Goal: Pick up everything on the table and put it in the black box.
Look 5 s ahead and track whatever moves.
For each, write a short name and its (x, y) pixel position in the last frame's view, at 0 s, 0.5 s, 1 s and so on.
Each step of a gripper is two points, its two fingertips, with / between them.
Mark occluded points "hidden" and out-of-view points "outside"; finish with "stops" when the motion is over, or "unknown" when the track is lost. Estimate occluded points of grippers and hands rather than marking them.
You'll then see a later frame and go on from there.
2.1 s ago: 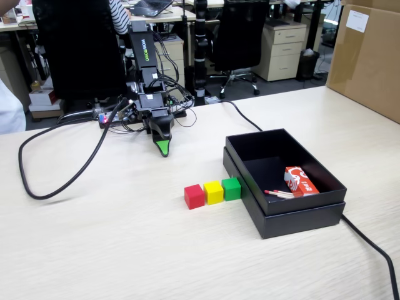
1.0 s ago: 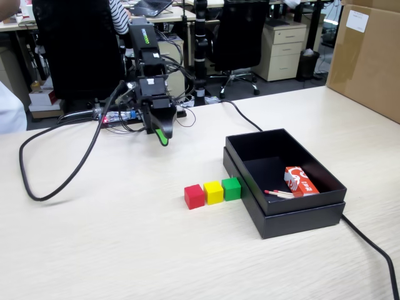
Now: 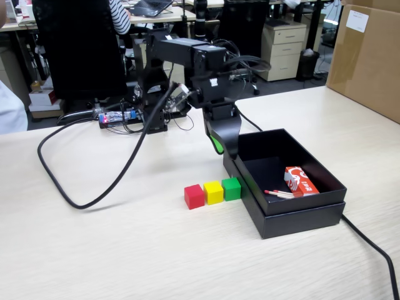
green cube: (231, 189) (231, 189) (231, 189) (231, 181) (232, 162) (252, 148) (266, 163) (266, 172) stops
black robot gripper: (220, 154)/(234, 159) (222, 172)/(236, 186) (224, 181)/(232, 192) (225, 178)/(230, 188) (225, 160)/(229, 167) (246, 147)/(254, 154) (258, 161)/(273, 167) (244, 167)/(262, 174) (223, 164)/(243, 172) (206, 166)/(227, 177) (206, 181)/(224, 196)

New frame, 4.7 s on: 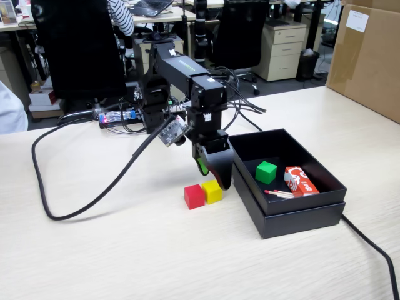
yellow cube: (212, 191) (212, 191) (231, 157) (251, 133) (272, 150) (277, 166) stops
red cube: (194, 196) (194, 196) (194, 196) (194, 196) (194, 196) (194, 196) (194, 196) (194, 196) (194, 196) (194, 196) (227, 154)
black robot gripper: (205, 175)/(226, 190) (206, 184)/(223, 199) (225, 153)/(240, 163) (245, 131)/(260, 136) (263, 146)/(281, 153) (253, 155)/(274, 162) (217, 145)/(235, 147) (194, 148)/(210, 150) (192, 170)/(204, 178) (191, 193)/(199, 206) (224, 153)/(234, 162)

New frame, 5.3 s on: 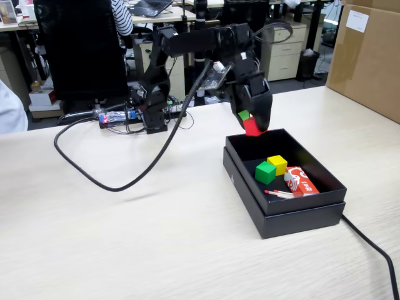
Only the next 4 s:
red cube: (254, 126) (251, 149) (249, 159) (247, 166) stops
black robot gripper: (249, 126)/(263, 132) (246, 148)/(259, 155) (243, 145)/(262, 149) (215, 127)/(233, 122) (172, 123)/(176, 112) (168, 143)/(171, 131) (166, 156)/(168, 148) (167, 156)/(168, 154) (167, 156)/(168, 154)

